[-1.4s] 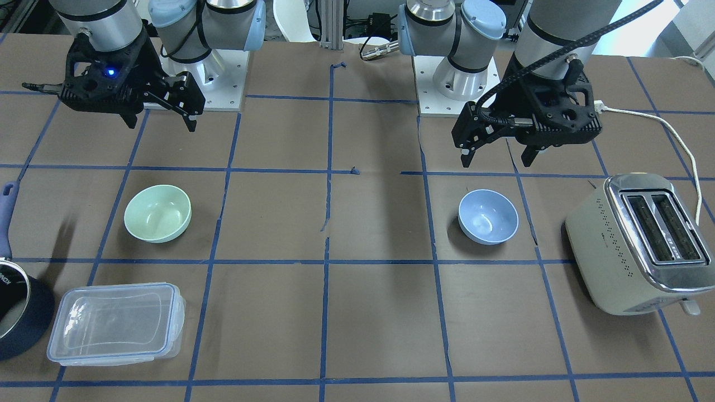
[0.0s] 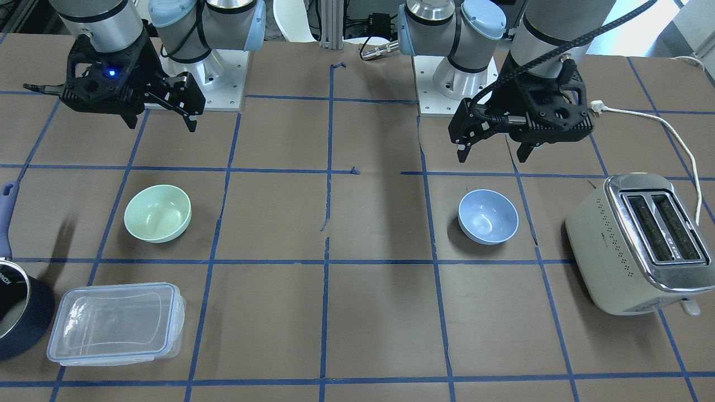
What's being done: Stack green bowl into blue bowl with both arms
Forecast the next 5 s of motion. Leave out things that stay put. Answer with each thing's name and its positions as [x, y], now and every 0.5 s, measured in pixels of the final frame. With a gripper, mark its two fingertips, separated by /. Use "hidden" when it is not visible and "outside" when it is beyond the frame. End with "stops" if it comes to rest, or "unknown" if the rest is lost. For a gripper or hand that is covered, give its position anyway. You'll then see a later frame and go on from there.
blue bowl: [488, 217] [488, 217] [488, 217] [488, 217] [488, 217] [488, 217] [488, 217] [488, 217] [483, 217] [470, 218] [406, 217]
robot's left gripper: [520, 155]/[465, 157] [520, 155]/[465, 157] [520, 155]/[465, 157] [520, 154]/[465, 156] [535, 163]/[482, 165] [545, 189]/[503, 190] [534, 199]/[497, 200] [527, 209]/[495, 210] [512, 211]/[505, 211] [504, 217]/[503, 217] [443, 222]/[441, 222]
robot's right gripper: [193, 128]/[138, 125] [193, 128]/[138, 125] [193, 128]/[139, 125] [193, 128]/[138, 126] [193, 129]/[138, 126] [192, 155]/[138, 153] [195, 195]/[147, 192] [206, 219]/[163, 215] [209, 216]/[169, 212] [210, 216]/[171, 212] [200, 217]/[184, 215]

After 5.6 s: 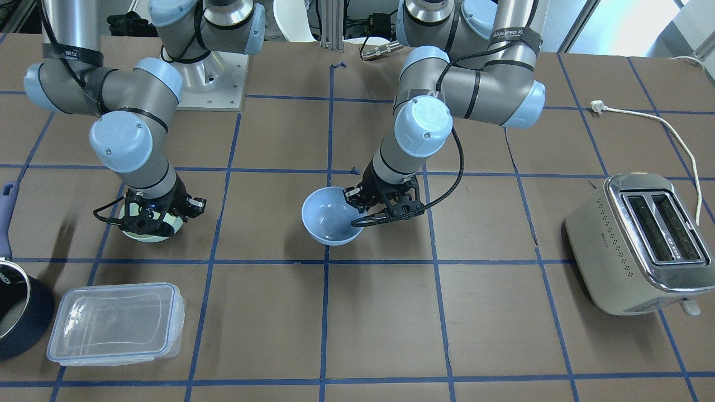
green bowl: [152, 213] [139, 216] [157, 216] [199, 214] [242, 212] [271, 209] [296, 206] [312, 206] stops
blue bowl: [333, 216] [321, 214] stops
robot's left gripper: [364, 205]/[362, 206] [346, 198]/[344, 198] [364, 206]/[348, 210] [431, 214]/[401, 217] [503, 173]/[459, 172] [521, 156]/[466, 154] stops
robot's right gripper: [186, 217]/[184, 217] [172, 219]/[170, 219] [174, 219]/[172, 219] [214, 228]/[212, 228] [274, 222]/[271, 222] [320, 216]/[318, 215] [337, 212]/[335, 212] [345, 209]/[343, 208] [351, 213]/[331, 208] [320, 224]/[275, 213] [255, 211]/[204, 203]

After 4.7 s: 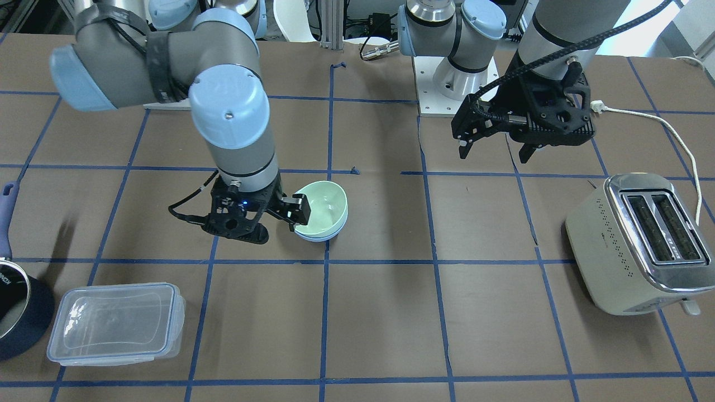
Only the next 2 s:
robot's right gripper: [290, 225]/[243, 215] [232, 187]/[179, 182] [214, 160]/[159, 156] [209, 156]/[154, 152] [202, 149]/[148, 144]

